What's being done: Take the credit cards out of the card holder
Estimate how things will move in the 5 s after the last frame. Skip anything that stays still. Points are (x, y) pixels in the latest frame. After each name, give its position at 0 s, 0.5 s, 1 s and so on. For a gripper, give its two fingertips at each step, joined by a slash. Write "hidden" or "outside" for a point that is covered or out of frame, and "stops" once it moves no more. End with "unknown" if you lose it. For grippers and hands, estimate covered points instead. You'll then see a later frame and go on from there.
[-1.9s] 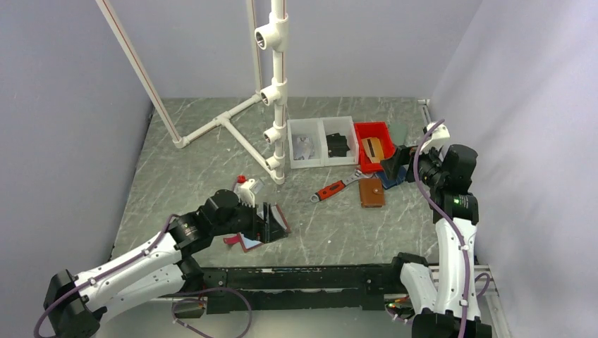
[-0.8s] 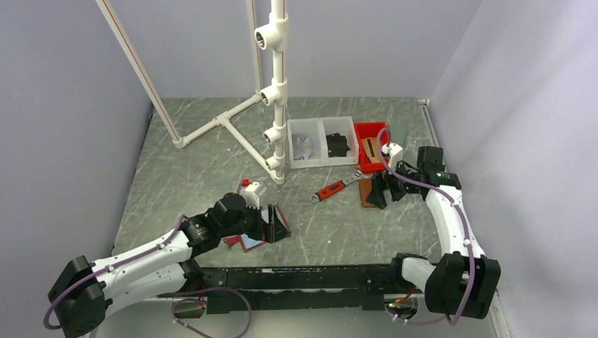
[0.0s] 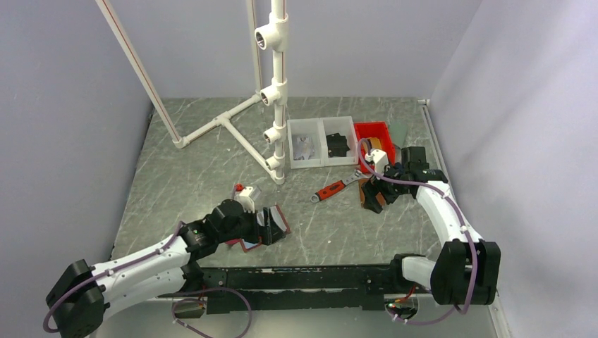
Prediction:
brown leather card holder: (372, 192) (372, 192) (372, 192) (372, 192) (372, 192) (372, 192) (371, 192) (362, 196) (335, 212) (321, 225) (321, 225)
robot's left gripper: (266, 231)/(285, 234) (265, 233)/(284, 235) (265, 233)/(284, 235) (265, 233)/(284, 235) (265, 232)/(284, 234) (264, 232)/(284, 234) (264, 231)/(283, 233) (265, 231)/(284, 233) (270, 230)/(288, 231) (278, 228)/(293, 225) (297, 244)/(314, 239)
robot's right gripper: (365, 205)/(380, 189) (365, 204)/(377, 190) (371, 194)/(380, 186) (373, 193)/(378, 189) (368, 194)/(378, 186) (376, 197)/(387, 191) (374, 200)/(382, 198) (370, 202)/(376, 199) (343, 214)/(345, 211) (330, 221)/(333, 216) (338, 212)/(341, 206)

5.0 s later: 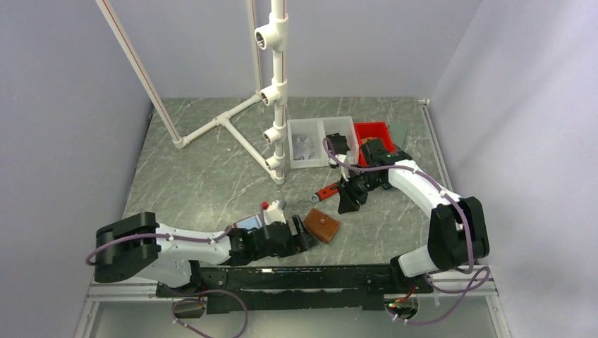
robot's left gripper: (299, 246)/(317, 240) (295, 246)/(313, 235) (296, 243)/(310, 230) (306, 234)/(315, 221) (306, 229)/(309, 225) (301, 229)/(303, 227) (303, 230)/(311, 225) stops
robot's right gripper: (339, 211)/(342, 205) (340, 211)/(343, 204) (340, 211)/(343, 204) (340, 211)/(343, 204) (340, 211)/(342, 204) (332, 218)/(333, 209) (327, 224)/(327, 214) (323, 228)/(323, 217) stops

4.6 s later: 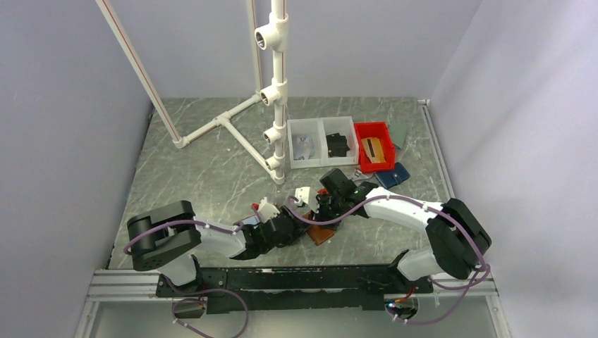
robot's right gripper: (320, 226)/(321, 216) (319, 226)/(320, 216) (319, 221)/(319, 217) (321, 215)/(321, 215) (337, 208)/(339, 202) (332, 214)/(334, 209) (329, 220)/(330, 217) (321, 219)/(322, 217) (316, 223)/(317, 221) stops

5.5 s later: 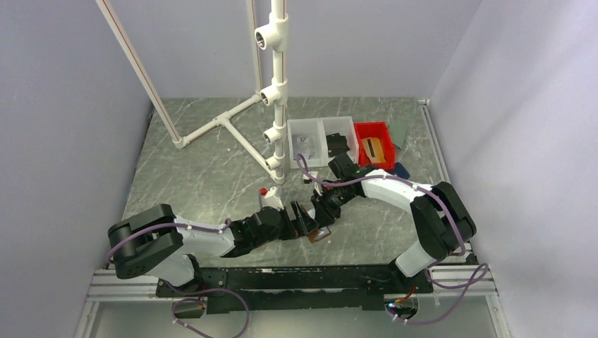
brown leather card holder: (315, 223) (312, 223) (307, 223) (301, 224) (297, 226) (300, 225) stops
robot's left gripper: (300, 228)/(318, 223) (308, 225)/(314, 223) (297, 228)/(298, 227) (277, 236)/(277, 236) (273, 237)/(273, 237) (270, 235)/(275, 234) (291, 228)/(296, 229) (316, 235)/(322, 239) (306, 227)/(313, 231) (286, 225)/(299, 227) (296, 223)/(308, 226)
robot's right gripper: (314, 228)/(315, 225) (314, 226)/(315, 223) (314, 227)/(315, 224) (315, 227)/(316, 223) (316, 222)/(318, 218) (313, 220)/(314, 219) (314, 221)/(314, 221) (310, 225)/(310, 224) (303, 223)/(303, 222) (309, 218)/(310, 217) (315, 218)/(315, 217)

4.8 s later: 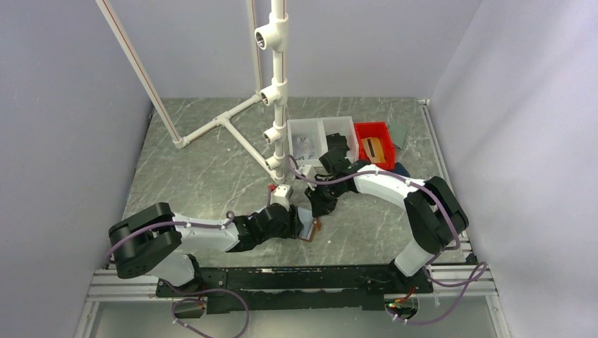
robot's left gripper: (291, 224)/(303, 226) (297, 223)/(314, 226) (302, 222)/(315, 224) (306, 223)/(306, 223) (303, 227)/(311, 226) (303, 229)/(317, 229) (307, 229)/(308, 229) (306, 230)/(308, 229) (308, 231)/(314, 230) (309, 230)/(315, 229) (305, 230)/(308, 229)

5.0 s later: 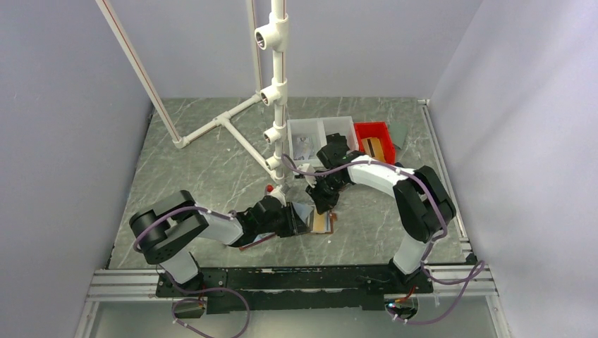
robot's left gripper: (305, 230)/(309, 229) (285, 230)/(292, 228) (290, 223)/(301, 224) (301, 228)/(311, 228) (305, 222)/(312, 221) (305, 222)/(311, 221) (306, 222)/(312, 220) (307, 222)/(307, 221) stops

